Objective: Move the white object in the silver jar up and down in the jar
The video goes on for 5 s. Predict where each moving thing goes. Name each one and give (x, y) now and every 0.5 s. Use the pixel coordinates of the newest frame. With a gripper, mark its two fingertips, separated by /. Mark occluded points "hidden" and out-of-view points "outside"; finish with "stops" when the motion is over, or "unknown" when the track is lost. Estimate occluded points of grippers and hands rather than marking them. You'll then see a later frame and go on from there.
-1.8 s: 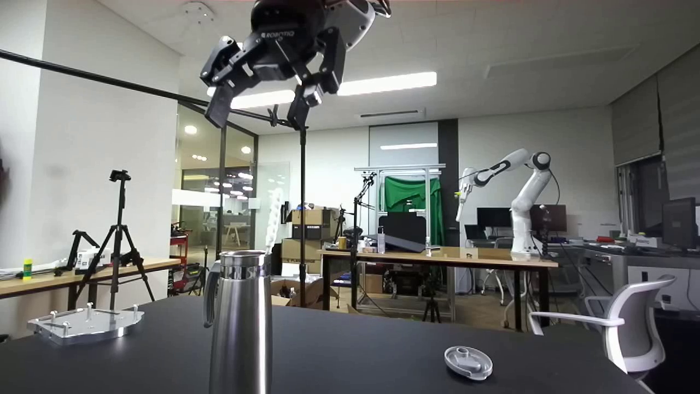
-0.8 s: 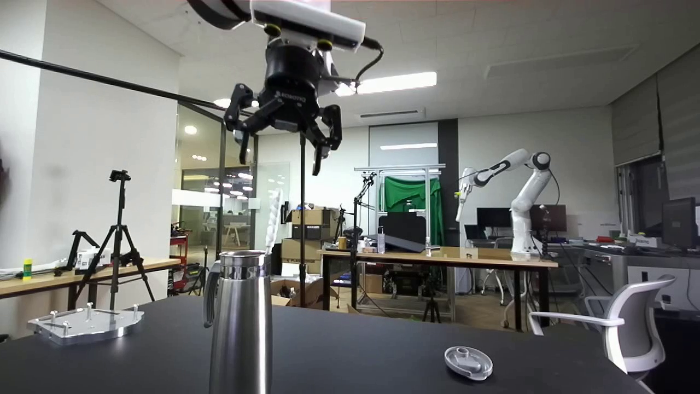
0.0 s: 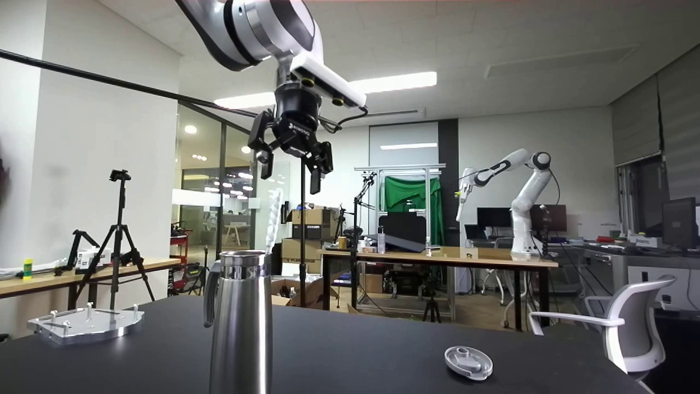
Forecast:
gripper: (313, 193)/(269, 179) (313, 195)/(269, 181) (298, 211)/(258, 201) (291, 218)/(265, 211) (279, 222)/(275, 221) (281, 226)/(266, 222) (296, 220)/(268, 209) (290, 213)/(274, 199) (283, 216)/(270, 201) (276, 219)/(263, 207) (276, 223)/(268, 217)

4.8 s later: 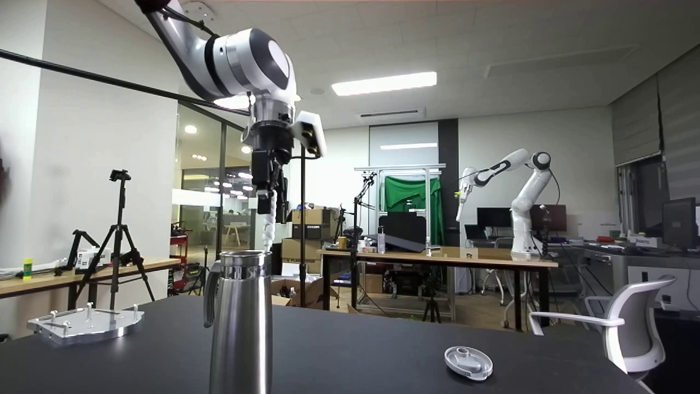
white twisted stick: (268, 241) (262, 233) (256, 224) (251, 213) (250, 222) (252, 236) (253, 224) (256, 234) (261, 213) (270, 227) (279, 240)
silver jar with handle: (240, 328) (240, 328) (240, 328) (240, 328) (244, 329) (251, 329) (252, 329) (252, 330) (253, 330) (259, 332) (272, 333)
gripper: (275, 222)/(265, 214) (275, 222)/(271, 219) (267, 204)/(264, 202) (263, 160)/(260, 158) (264, 170)/(260, 168) (263, 209)/(259, 208) (260, 148)/(255, 146) (272, 207)/(267, 205) (279, 180)/(274, 177) (278, 178)/(273, 176) (293, 201)/(288, 198)

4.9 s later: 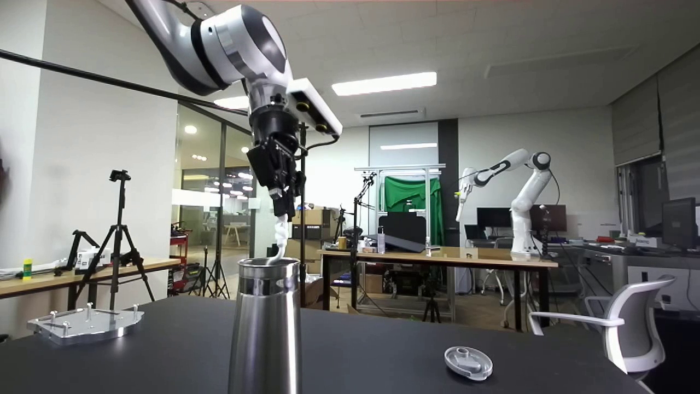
white twisted stick: (279, 255) (278, 217) (274, 222) (269, 240) (262, 251) (254, 251) (245, 251) (251, 250) (260, 251) (269, 228) (274, 220)
silver jar with handle: (266, 333) (281, 333) (275, 332) (258, 331) (247, 330) (247, 330) (246, 330) (243, 328) (259, 330) (272, 332) (275, 331)
gripper: (288, 217)/(282, 215) (290, 145)/(286, 142) (282, 183)/(276, 180) (282, 217)/(275, 216) (278, 220)/(271, 219) (276, 218)/(269, 217) (258, 216)/(251, 215) (259, 214)/(251, 213) (271, 218)/(263, 216) (276, 191)/(269, 190) (273, 144)/(267, 142)

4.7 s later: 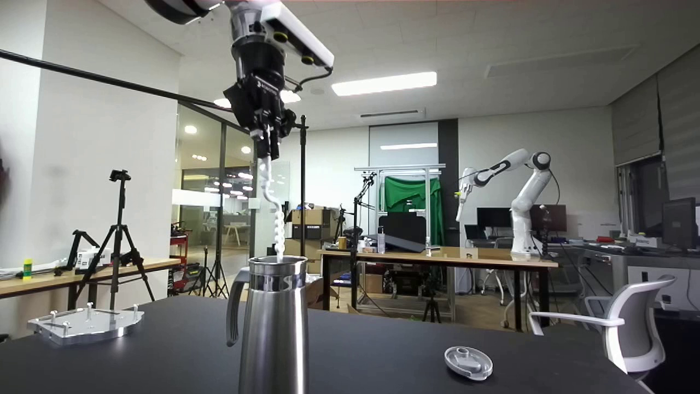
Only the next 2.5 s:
white twisted stick: (273, 208) (274, 230) (275, 252) (271, 245) (265, 234) (262, 228)
gripper: (272, 161)/(266, 159) (279, 164)/(272, 162) (285, 222)/(279, 221) (282, 179)/(276, 177) (276, 151)/(270, 148) (282, 152)/(260, 138)

